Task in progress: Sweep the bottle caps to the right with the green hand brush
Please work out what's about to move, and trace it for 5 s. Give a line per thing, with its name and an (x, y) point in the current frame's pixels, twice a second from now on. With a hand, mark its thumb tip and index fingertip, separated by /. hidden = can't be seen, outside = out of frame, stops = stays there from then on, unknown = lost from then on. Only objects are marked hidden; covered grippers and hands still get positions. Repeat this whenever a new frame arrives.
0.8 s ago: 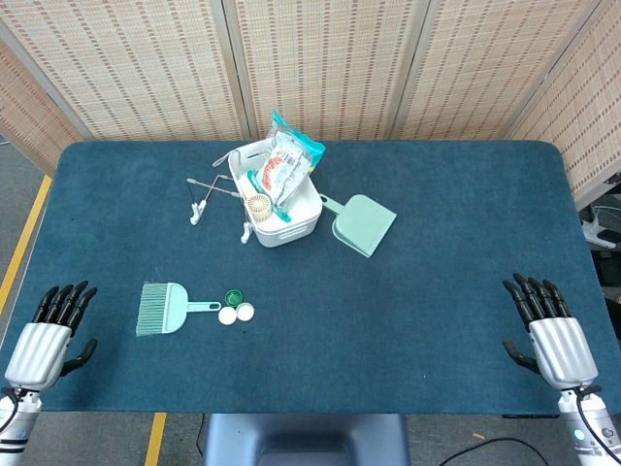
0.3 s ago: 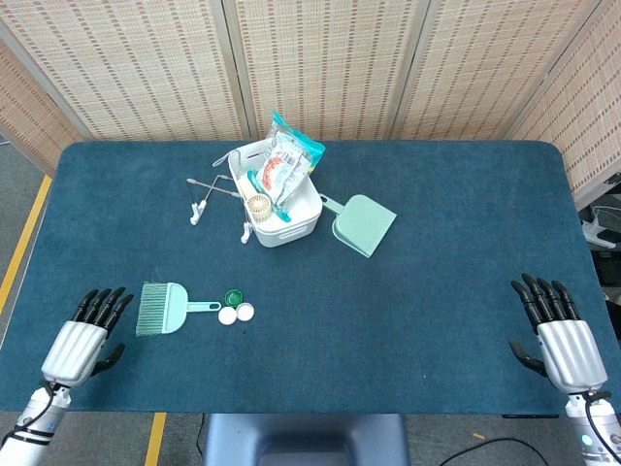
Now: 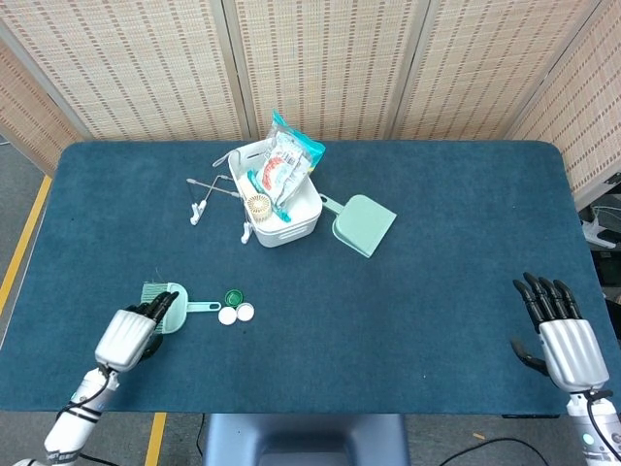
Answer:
green hand brush: (173, 309) (173, 309) (173, 309) (172, 310) (173, 311) (184, 307) (202, 308) (222, 311) (245, 313) (271, 313) (264, 299)
left robot hand: (160, 338)/(178, 293) (179, 321)/(192, 287) (192, 316)/(207, 294) (192, 317)/(205, 295) (193, 318)/(204, 296) (198, 316)/(206, 292) (212, 308)/(215, 287) (233, 311)/(235, 290) (258, 315)/(262, 294) (284, 322)/(290, 301) (278, 309)/(282, 287)
right robot hand: (513, 340)/(514, 282) (516, 339)/(519, 280) (518, 339)/(521, 280) (518, 340)/(521, 280) (517, 341)/(520, 281) (515, 342)/(518, 282) (515, 342)/(517, 282) (517, 342)/(520, 282) (518, 341)/(522, 281) stops

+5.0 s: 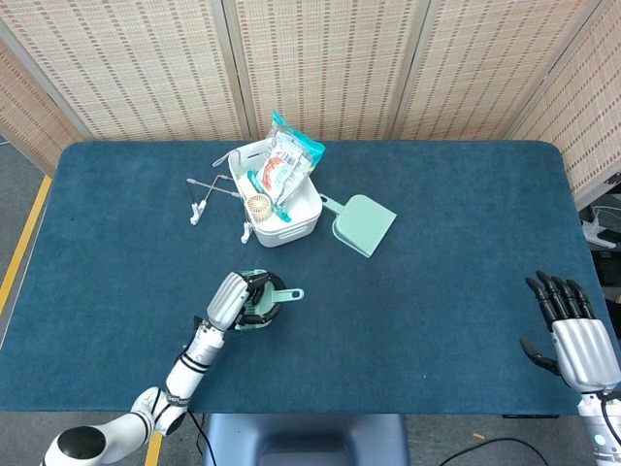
green hand brush: (264, 299) (224, 296) (225, 300) (232, 306) (251, 315) (272, 319) (264, 308) (208, 302) (171, 308) (175, 315) (178, 317)
green bottle cap: hidden (243, 299) (243, 299) (243, 299) hidden hidden (273, 303) stops
white bottle cap: hidden (239, 320) (239, 320) (239, 320) hidden hidden (268, 328) stops
white bottle cap: hidden (256, 317) (256, 317) (256, 317) (256, 317) hidden (282, 317) stops
left robot hand: (278, 309)/(282, 287) (236, 295)/(239, 274) (238, 295)/(239, 275) (245, 301)/(246, 281) (266, 312)/(269, 292) (287, 317)/(292, 298) (280, 314)/(285, 294) (225, 311)/(231, 291) (191, 318)/(201, 288) (196, 326)/(209, 284) (146, 337)/(152, 288)

